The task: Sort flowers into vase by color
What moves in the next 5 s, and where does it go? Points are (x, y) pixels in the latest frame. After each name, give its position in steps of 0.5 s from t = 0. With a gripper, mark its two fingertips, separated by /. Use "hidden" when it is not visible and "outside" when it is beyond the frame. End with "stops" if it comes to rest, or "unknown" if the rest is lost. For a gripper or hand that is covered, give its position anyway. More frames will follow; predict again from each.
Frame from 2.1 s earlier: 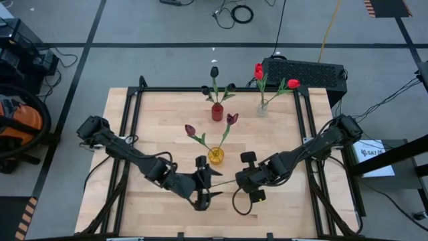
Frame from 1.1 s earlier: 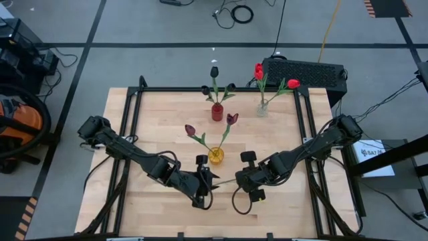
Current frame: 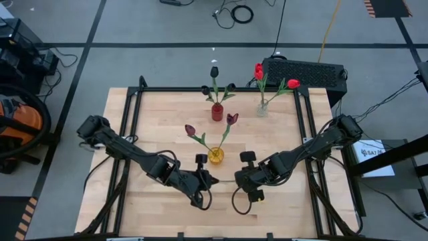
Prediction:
purple tulip: (244, 181) (227, 186) (231, 177) (237, 165) (270, 166) (278, 174) (280, 178) (275, 173) (261, 171) (242, 178) (242, 178)
robot's left gripper: (218, 181)/(218, 181) (203, 184)/(203, 184) (187, 178)/(187, 179) (188, 171)/(188, 172) (203, 175)/(203, 176) (213, 184)/(213, 185) (215, 184)/(215, 185) (208, 172)/(210, 177) (188, 168)/(194, 184) (213, 170)/(214, 185) (223, 168)/(224, 182)
robot's right gripper: (241, 179)/(241, 178) (247, 167)/(247, 163) (259, 172)/(259, 168) (242, 180)/(242, 174) (245, 177)/(243, 162) (252, 185)/(250, 168) (257, 184)/(257, 179) (250, 172)/(250, 172) (235, 172)/(235, 172) (224, 179)/(224, 179) (224, 179)/(224, 179)

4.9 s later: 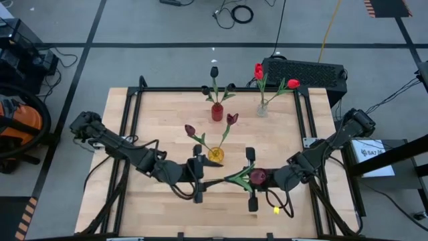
purple tulip: (242, 178) (241, 177) (239, 176) (236, 178) (235, 183) (234, 188) (230, 188) (226, 187) (222, 186) (220, 179) (222, 177)
robot's left gripper: (223, 167)/(223, 181) (229, 171)/(228, 179) (228, 175)/(228, 176) (220, 178)/(220, 178) (223, 184)/(223, 184) (226, 188)/(225, 188) (225, 187)/(225, 188) (221, 184)/(221, 189) (221, 182)/(221, 186) (222, 178)/(222, 180) (220, 176)/(220, 176)
robot's right gripper: (224, 179)/(224, 179) (224, 177)/(224, 177) (224, 178)/(224, 175) (222, 182)/(223, 171) (212, 187)/(212, 175) (211, 184)/(211, 181) (211, 183)/(211, 182) (215, 182)/(215, 182) (216, 179)/(216, 179) (216, 179)/(216, 179) (220, 179)/(220, 175)

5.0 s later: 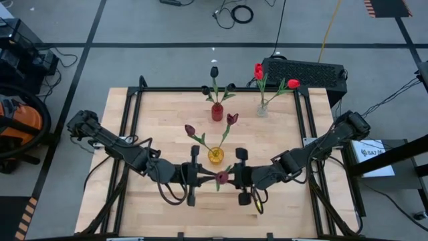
purple tulip: (222, 177) (224, 173) (224, 162) (224, 154) (223, 153) (222, 154) stops
purple tulip: (199, 139) (199, 139) (198, 138) (197, 137) (195, 137) (192, 138) (189, 139) (187, 140) stops
robot's left gripper: (220, 176)/(220, 176) (222, 166)/(222, 166) (223, 153)/(223, 153) (222, 153)/(222, 153) (220, 151)/(220, 152) (216, 149)/(217, 157) (208, 151)/(209, 162) (204, 159)/(203, 172) (183, 137)/(184, 151) (159, 136)/(159, 145) (168, 148)/(168, 151)
robot's right gripper: (220, 179)/(220, 175) (242, 171)/(242, 163) (244, 169)/(244, 163) (244, 169)/(244, 163) (244, 169)/(244, 163) (244, 169)/(244, 163) (243, 169)/(243, 163) (240, 169)/(240, 162) (240, 163)/(240, 157) (262, 155)/(261, 155) (265, 158)/(265, 158)

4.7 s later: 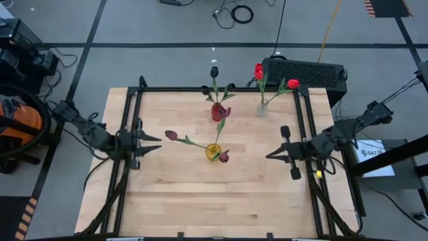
robot's left gripper: (163, 141)/(162, 147) (170, 151)/(170, 151) (173, 150)/(173, 150) (174, 150)/(174, 150) (175, 150)/(175, 150) (175, 145)/(175, 145) stops
robot's right gripper: (266, 157)/(266, 157) (264, 162)/(264, 162) (262, 163)/(262, 163) (261, 161)/(261, 161) (262, 161)/(262, 161) (266, 159)/(266, 159) (267, 157)/(267, 157) (266, 150)/(266, 150) (267, 147)/(267, 147) (268, 142)/(268, 142) (268, 141)/(268, 141)

